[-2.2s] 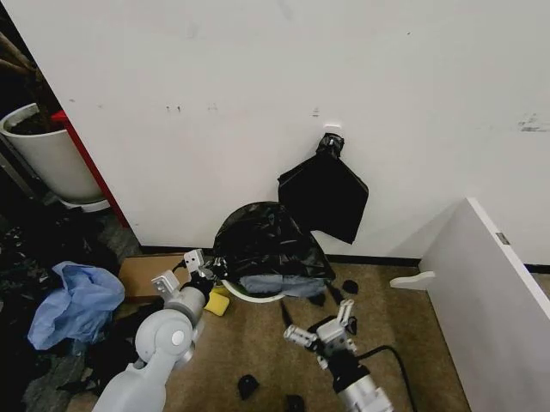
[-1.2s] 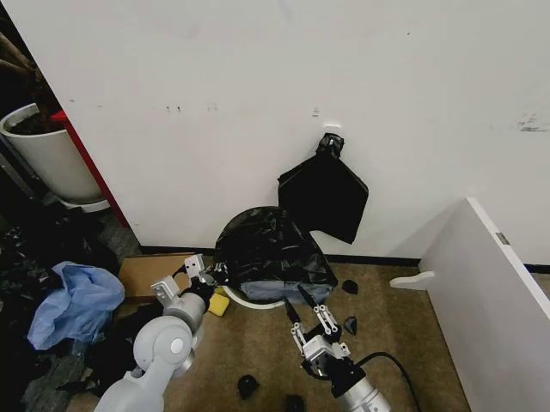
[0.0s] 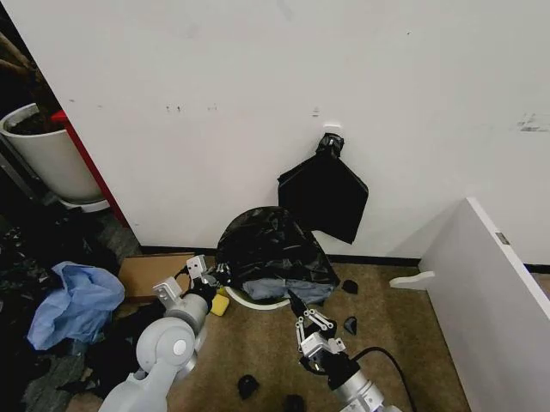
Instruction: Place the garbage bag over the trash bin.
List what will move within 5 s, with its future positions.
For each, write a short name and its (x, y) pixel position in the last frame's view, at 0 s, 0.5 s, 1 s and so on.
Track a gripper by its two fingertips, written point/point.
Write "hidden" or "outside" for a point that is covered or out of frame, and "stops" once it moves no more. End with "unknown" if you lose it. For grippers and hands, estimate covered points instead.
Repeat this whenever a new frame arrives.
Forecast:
black garbage bag: (274, 256) (262, 260) (266, 252) (267, 252) (273, 262) (285, 270) (285, 272) (285, 274) (284, 277) (284, 279) (285, 281)
white trash bin: (267, 260) (264, 252) (268, 248) (268, 246) hidden hidden hidden hidden hidden hidden hidden
robot's left gripper: (230, 258)/(230, 258) (225, 251)/(225, 251) (226, 251)/(226, 250) (228, 254)/(228, 253) (233, 253)/(234, 253) (246, 258)/(246, 258) (246, 259)/(246, 259) (245, 259)/(245, 259) (242, 262)/(243, 262) stops
robot's right gripper: (289, 294)/(289, 295) (264, 333)/(264, 333) (306, 311)/(306, 311) (329, 316)/(321, 331) (334, 257)/(300, 273) (295, 279)/(279, 281) (282, 276)/(282, 276) (287, 277)/(287, 277) (289, 259)/(289, 259) (291, 260)/(290, 260) (284, 252)/(284, 252)

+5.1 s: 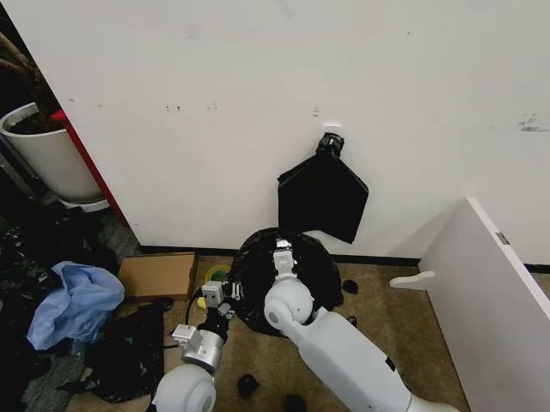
black garbage bag: (285, 282) (282, 287) (280, 291) (277, 289) (279, 281) (280, 281) (273, 276) (262, 268) (250, 258) (252, 262) (255, 264)
white trash bin: hidden hidden (285, 291) (281, 287) (284, 277) (284, 277) (276, 274) (265, 267) (252, 256) (254, 259) (256, 261)
robot's left gripper: (241, 266)/(241, 266) (242, 271)/(242, 271) (237, 272)/(238, 272) (238, 265)/(239, 265) (243, 260)/(243, 260) (241, 260)/(241, 260) (235, 262)/(235, 262) (226, 259)/(226, 259) (213, 255)/(214, 255) (215, 258)/(215, 258) (218, 261)/(219, 261)
robot's right gripper: (287, 250)/(287, 250) (307, 248)/(307, 248) (296, 259)/(296, 259) (276, 272)/(276, 272) (292, 273)/(292, 273) (307, 261)/(307, 261) (261, 255)/(256, 257) (306, 263)/(276, 275) (323, 287)/(285, 291) (305, 278)/(286, 281) (305, 276)/(304, 276)

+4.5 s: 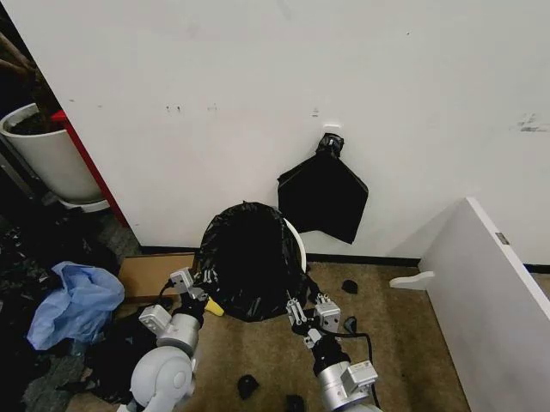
black garbage bag: (252, 262) (255, 264) (260, 266) (252, 264) (255, 252) (253, 249) (260, 250) (267, 250) (266, 247) (266, 246) (260, 248)
white trash bin: (254, 259) (256, 261) hidden hidden hidden hidden hidden hidden hidden (267, 245) hidden
robot's right gripper: (305, 278)/(286, 281) (305, 276)/(304, 276) (318, 264)/(318, 264) (308, 284)/(308, 284) (351, 266)/(334, 268) (328, 306)/(295, 315) (315, 292)/(282, 311) (299, 288)/(282, 298) (292, 292)/(292, 292) (307, 299)/(306, 299) (320, 298)/(313, 303)

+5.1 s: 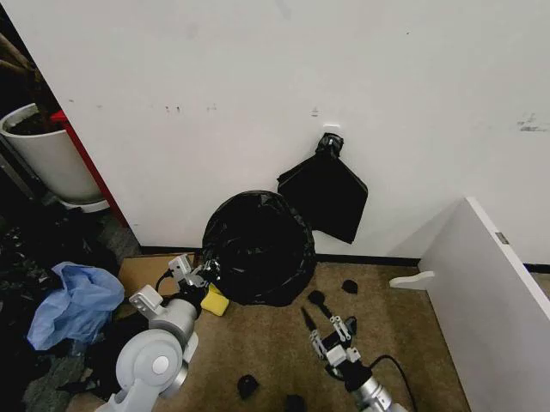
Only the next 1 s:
black garbage bag: (259, 249) (259, 284) (261, 317)
robot's left gripper: (220, 252)/(221, 252) (222, 284)/(222, 284) (224, 321)/(225, 321)
robot's right gripper: (316, 302)/(306, 309) (371, 249)/(335, 258) (391, 254)/(347, 251)

